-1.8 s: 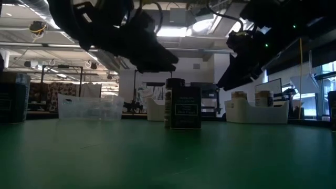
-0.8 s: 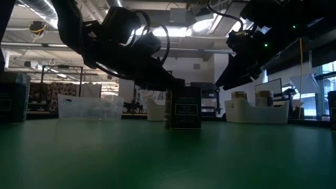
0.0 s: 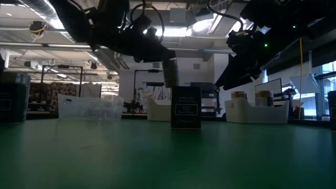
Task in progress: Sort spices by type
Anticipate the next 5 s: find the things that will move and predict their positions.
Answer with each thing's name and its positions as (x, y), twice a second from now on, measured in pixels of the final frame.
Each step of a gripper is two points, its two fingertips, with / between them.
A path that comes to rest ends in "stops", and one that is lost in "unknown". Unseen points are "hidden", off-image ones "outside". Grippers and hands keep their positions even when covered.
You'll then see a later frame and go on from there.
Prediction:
spice bottle with black lid: (170, 69) (163, 74) (161, 93) (159, 103) stops
robot's left gripper: (170, 58)/(174, 56) (161, 64)/(167, 63) (161, 85)/(167, 85) (158, 95)/(164, 95) (157, 96)/(163, 96) (155, 96)/(162, 96) (159, 72)/(166, 70) (175, 63)/(178, 57) (185, 71)/(185, 68) (185, 71)/(185, 67) (184, 93)/(184, 91)
robot's right gripper: (216, 86)/(224, 89) (216, 86)/(224, 89) (216, 97)/(224, 98) stops

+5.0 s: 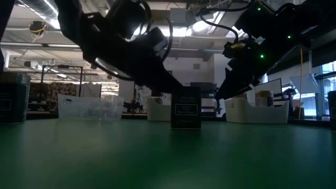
black pepper tin: (186, 108) (186, 108) (180, 102) (158, 85) (123, 61) (66, 40) (13, 18) hidden hidden hidden hidden
robot's left gripper: (184, 93)/(184, 91) (185, 97)/(186, 96) (181, 97)/(181, 97) (158, 77)/(157, 76) (129, 53)/(127, 50) (75, 35)/(70, 27) outside outside outside outside outside

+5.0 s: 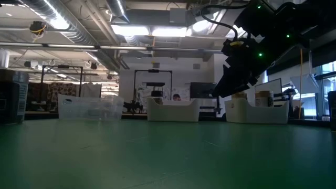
robot's left gripper: outside outside (16, 42)/outside (70, 54)/(69, 51) (95, 50)/(100, 47) (48, 64)/(58, 62) (29, 67)/(36, 69) (21, 68)/(26, 68) (10, 75)/(14, 77) (19, 70)/(24, 70) (31, 71)/(32, 70)
robot's right gripper: (213, 95)/(221, 97) (213, 96)/(222, 97) (213, 96)/(222, 98) (215, 98)/(220, 96) stops

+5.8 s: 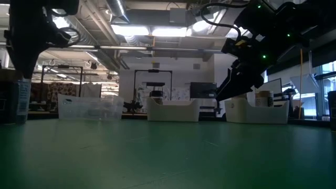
spice jar with brown tape: (14, 97) (14, 96) (14, 96) (40, 90) (70, 89) (107, 95) (139, 98) (144, 100) stops
robot's left gripper: (23, 77)/(27, 79) (19, 77)/(29, 79) (11, 79)/(20, 83) (26, 80)/(30, 82) (74, 75)/(79, 71) (108, 78)/(112, 75) (138, 86)/(140, 84) (140, 82)/(145, 79) (124, 68)/(122, 63) (116, 93)/(115, 89) (120, 99)/(119, 95)
robot's right gripper: (216, 99)/(217, 94) (216, 99)/(217, 94) (216, 99)/(217, 94) (216, 99)/(218, 93) (213, 94)/(215, 89) (211, 92)/(213, 87) (213, 93)/(214, 89) (212, 93)/(213, 88) (204, 81)/(204, 84) (166, 63)/(170, 72) (133, 77)/(144, 81)

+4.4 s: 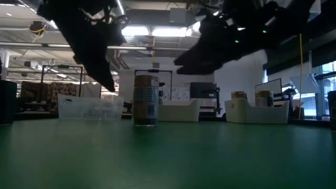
spice jar with brown tape: (145, 101) (145, 101) (145, 101) (161, 92) (193, 76) (233, 66) (244, 76) (249, 91) (253, 100) (254, 102) (254, 104)
robot's left gripper: (114, 91)/(112, 86) (118, 101)/(117, 97) (122, 97)/(121, 93) (123, 96)/(122, 91) stops
robot's right gripper: (175, 64)/(177, 73) (136, 71)/(146, 77) (131, 89)/(143, 90) (145, 83)/(152, 81) (177, 72)/(183, 66) (220, 63)/(227, 54) (236, 75)/(246, 69) (237, 85)/(248, 81) (241, 92)/(253, 90) (241, 94)/(254, 91) (241, 95)/(255, 92)

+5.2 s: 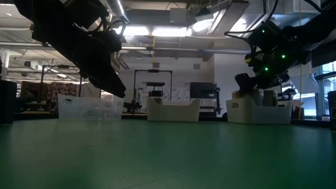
black spice tin: (334, 111) (334, 111) (334, 111) (334, 111) (334, 111) (331, 111) (286, 105) (226, 86) (201, 85) (198, 97) (195, 108)
robot's left gripper: (124, 96)/(124, 91) (124, 96)/(124, 91) (128, 92)/(127, 87) (129, 92)/(128, 87) (131, 89)/(130, 84) (132, 88)/(131, 83) stops
robot's right gripper: (239, 93)/(255, 89) (238, 70)/(249, 70) (260, 58)/(267, 71) (310, 59)/(327, 72) outside outside (285, 98)/(286, 99) (217, 72)/(217, 73) (200, 85)/(199, 85) (200, 100)/(198, 100) (200, 97)/(195, 94)

